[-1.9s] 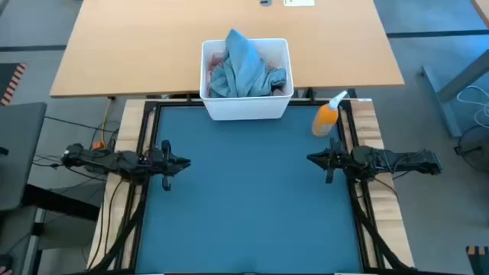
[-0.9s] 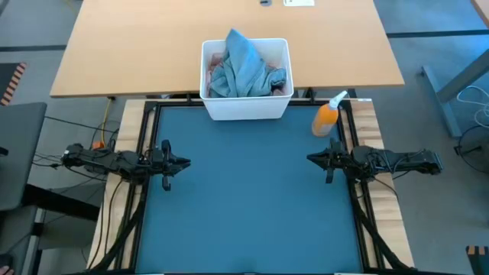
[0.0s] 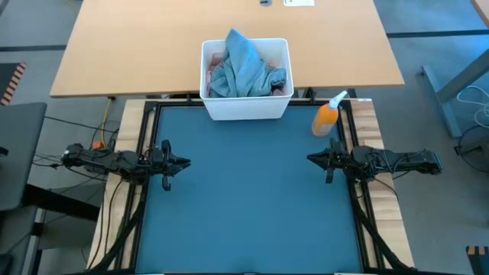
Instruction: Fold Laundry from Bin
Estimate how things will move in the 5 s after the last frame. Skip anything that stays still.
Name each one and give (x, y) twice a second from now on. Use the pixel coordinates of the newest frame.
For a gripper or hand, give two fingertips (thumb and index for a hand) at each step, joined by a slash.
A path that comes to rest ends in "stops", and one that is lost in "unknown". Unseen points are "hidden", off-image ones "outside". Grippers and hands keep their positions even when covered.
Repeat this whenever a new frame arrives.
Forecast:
hand on the right: outside outside outside outside outside outside outside (286, 269)/(299, 249) (266, 252)/(279, 228) (270, 265)/(277, 245) outside
robot's left gripper: (190, 162)/(191, 164) (190, 162)/(191, 164) (190, 162)/(191, 164) (191, 162)/(191, 164) (189, 153)/(189, 155) (184, 140)/(185, 142) (193, 153)/(194, 154) (199, 155)/(200, 162) (204, 148)/(206, 159) stops
robot's right gripper: (306, 158)/(306, 156) (306, 158)/(306, 156) (306, 158)/(306, 156) (306, 158)/(306, 156) (312, 136)/(313, 135) (306, 110)/(308, 108) (267, 76)/(269, 73) (253, 75)/(260, 66) (243, 71)/(250, 63) (245, 57)/(245, 57) (248, 54)/(250, 51)

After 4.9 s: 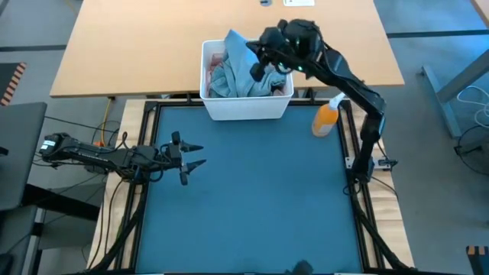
light blue jeans: (244, 72) (244, 72) (244, 72) (241, 66) (245, 73) (256, 115) (252, 134) (254, 147) (259, 156) (263, 160) (264, 160)
robot's left gripper: (204, 147)/(206, 159) (205, 151)/(207, 163) (204, 148)/(206, 160) (203, 143)/(206, 155) (203, 142)/(206, 154) (203, 143)/(207, 154) (204, 146)/(207, 157) (210, 166)/(211, 176) (239, 183)/(240, 194) (245, 142)/(252, 151) (246, 125)/(255, 134)
robot's right gripper: (248, 47)/(249, 46) (246, 64)/(254, 55) (242, 75)/(251, 67) (241, 52)/(242, 51) (272, 51)/(272, 50) (274, 125)/(274, 123) (262, 180)/(262, 179) (268, 211)/(268, 209) (287, 220)/(287, 216) (296, 228)/(296, 224) (295, 226)/(295, 222)

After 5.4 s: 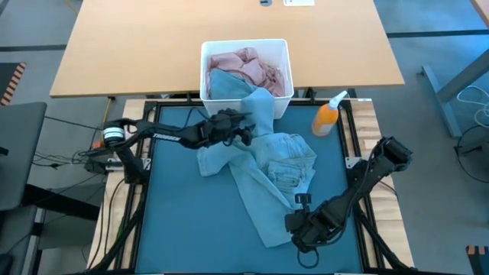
light blue jeans: (264, 160) (263, 159) (256, 167) (247, 177) (246, 186) (256, 191) (256, 191) (255, 191) (253, 191) (250, 191) (247, 190)
robot's left gripper: (247, 117)/(256, 125) (267, 127)/(267, 128) (247, 171)/(247, 171) (219, 238)/(219, 238) (215, 203)/(215, 203) (205, 187)/(205, 187) (200, 171)/(200, 171) (199, 165)/(201, 169) (206, 172)/(207, 182) (237, 201)/(235, 213) (240, 198)/(240, 208)
robot's right gripper: (294, 223)/(294, 219) (291, 221)/(291, 217) (290, 219)/(290, 216) (290, 218)/(290, 214) (294, 212)/(294, 209) (304, 234)/(305, 228) (279, 203)/(281, 191) (274, 191)/(276, 179) (273, 195)/(273, 194) (257, 196)/(257, 195) (256, 196)/(256, 195)

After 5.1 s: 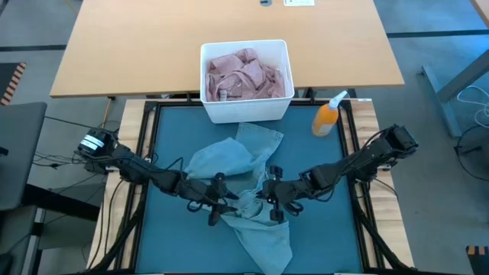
light blue jeans: (247, 190) (247, 190) (246, 191) (244, 191) (235, 192) (235, 192) (235, 192) (226, 178) (211, 155) (201, 141) (215, 164)
robot's left gripper: (239, 199)/(238, 209) (238, 195)/(237, 205) (237, 209)/(235, 216) (223, 219)/(223, 219) (205, 227)/(205, 227) (206, 226)/(206, 226) (209, 224)/(209, 224) (219, 216)/(219, 216) (177, 99)/(177, 99) (168, 89)/(168, 89) (190, 197)/(190, 197)
robot's right gripper: (256, 196)/(256, 195) (257, 197)/(257, 195) (256, 196)/(256, 194) (268, 209)/(268, 204) (259, 192)/(259, 184) (252, 181)/(250, 174) (252, 186)/(249, 181) (254, 166)/(254, 165) (286, 82)/(287, 82) (266, 114)/(266, 113) (291, 189)/(290, 186)

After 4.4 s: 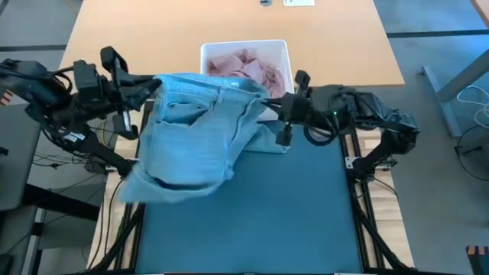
light blue jeans: (199, 137) (212, 159) (223, 179) (225, 186) (225, 186) (225, 186) (225, 186) (225, 186) (225, 186) (225, 177) (227, 164)
robot's left gripper: (159, 75)/(159, 75) (188, 181)/(188, 181) (191, 219)/(191, 219) (194, 223)/(194, 223) (194, 223)/(194, 223) (194, 224)/(194, 224) (194, 224)/(194, 224) (194, 224)/(194, 224) (194, 224)/(194, 224) (198, 235)/(198, 235) (201, 192)/(201, 192)
robot's right gripper: (265, 102)/(265, 101) (285, 184)/(285, 181) (300, 196)/(300, 191) (293, 201)/(291, 196) (292, 209)/(289, 206) (290, 210)/(287, 207) (290, 215)/(286, 209) (294, 221)/(283, 212) (286, 222)/(276, 217) (280, 216)/(279, 214) (289, 128)/(289, 127)

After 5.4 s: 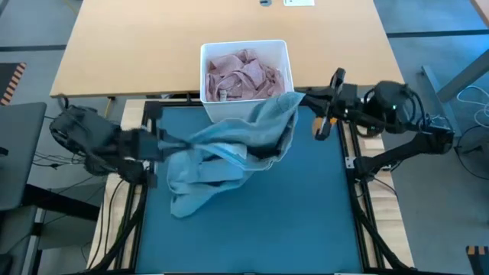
light blue jeans: (228, 153) (218, 167) (231, 188) (232, 196) (233, 196) stops
robot's left gripper: (194, 139)/(194, 139) (193, 141)/(193, 141) (208, 214)/(208, 214) (233, 201)/(233, 201) (227, 174)/(225, 179) (218, 162)/(214, 171) (219, 159)/(219, 160) stops
robot's right gripper: (298, 94)/(299, 93) (288, 120)/(288, 119) (296, 200)/(295, 199) (314, 227)/(314, 226) (315, 231)/(315, 230) (316, 234)/(316, 232) (319, 244)/(319, 241) (317, 243)/(317, 238) (322, 243)/(321, 236) (308, 215)/(310, 206) (307, 214)/(309, 205)

